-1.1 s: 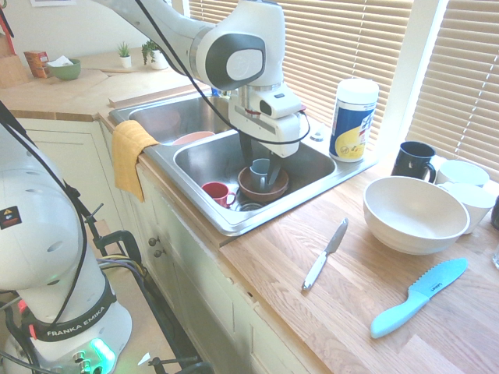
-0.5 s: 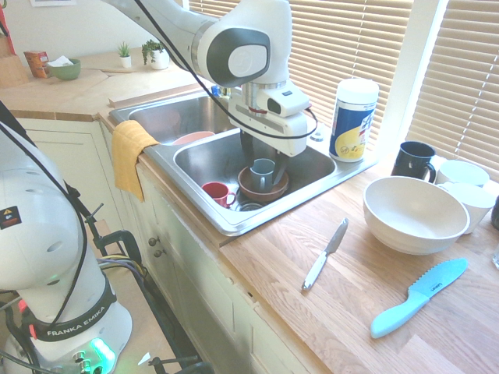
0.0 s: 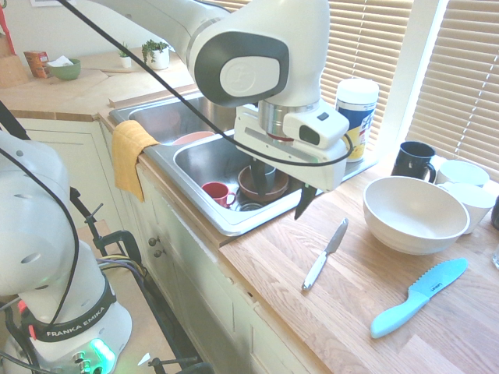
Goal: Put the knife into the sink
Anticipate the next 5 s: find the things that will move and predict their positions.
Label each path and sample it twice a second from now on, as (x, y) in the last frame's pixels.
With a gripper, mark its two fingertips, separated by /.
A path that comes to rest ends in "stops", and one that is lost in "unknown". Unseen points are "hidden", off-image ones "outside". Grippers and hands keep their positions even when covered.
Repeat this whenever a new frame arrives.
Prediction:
silver table knife: (326, 253) (326, 253) (326, 253) (326, 253) (324, 252) (322, 251) (317, 238) (303, 194) (271, 159) (271, 171) (275, 189)
gripper: (300, 218)/(267, 199) (324, 262)/(286, 239) (331, 284)/(293, 260) (331, 286)/(294, 262) (329, 279)/(297, 260) (325, 274)/(305, 262) (317, 268)/(314, 266) (297, 204)/(295, 203) (257, 164)/(256, 163) (259, 177)/(258, 176) (265, 197)/(264, 196)

